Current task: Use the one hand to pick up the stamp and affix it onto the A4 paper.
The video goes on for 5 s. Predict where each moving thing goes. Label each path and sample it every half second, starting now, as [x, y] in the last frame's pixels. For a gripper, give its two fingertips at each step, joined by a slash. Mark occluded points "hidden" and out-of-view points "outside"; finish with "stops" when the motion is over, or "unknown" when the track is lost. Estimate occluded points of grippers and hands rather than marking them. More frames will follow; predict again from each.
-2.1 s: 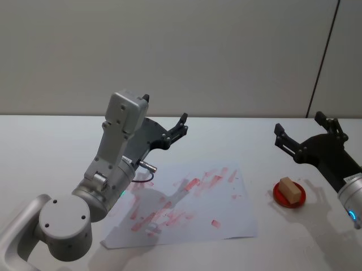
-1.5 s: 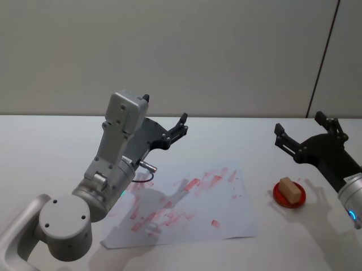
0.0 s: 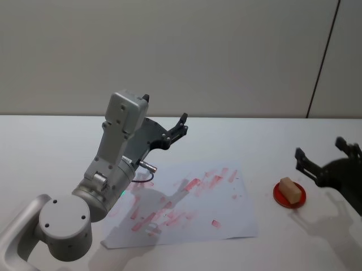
wooden stamp block: [290, 190] [290, 190] [290, 190] [290, 190] [290, 190] [290, 190] [290, 190] [283, 170] [264, 163] [240, 172] [228, 199]
robot's right gripper: [297, 155]/[335, 144] [304, 187]/[341, 175] [292, 192]/[325, 178] [279, 193]/[311, 179] [273, 196]/[303, 182] [277, 194]/[294, 185] [282, 192]/[289, 188] [279, 173]/[286, 170] [253, 155]/[260, 152] [232, 174]/[238, 171] [219, 204]/[225, 200]

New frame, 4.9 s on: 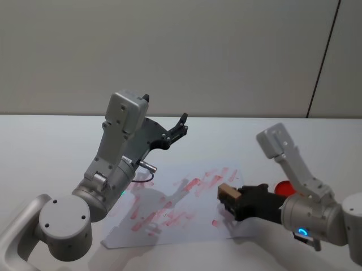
wooden stamp block: [229, 196] [222, 210] [224, 211] [228, 196] [235, 165] [271, 163] [290, 164] [295, 173] [296, 181] [295, 186] [295, 190]
robot's right gripper: [221, 200]/[227, 196] [215, 215]/[221, 210] [218, 217]/[223, 212] [214, 204]/[220, 199] [222, 164]/[228, 161] [262, 165]/[269, 162] [284, 166]/[291, 163] [286, 175]/[292, 172] [290, 184]/[297, 181] [285, 188]/[303, 180] [279, 191]/[310, 178]

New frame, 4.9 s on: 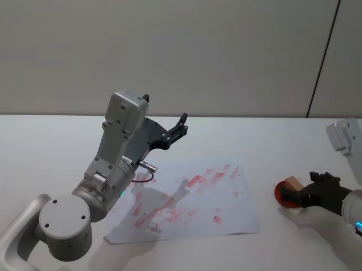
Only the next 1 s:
robot's right gripper: [280, 191]/[309, 178] [277, 185]/[308, 172] [273, 165]/[306, 152]

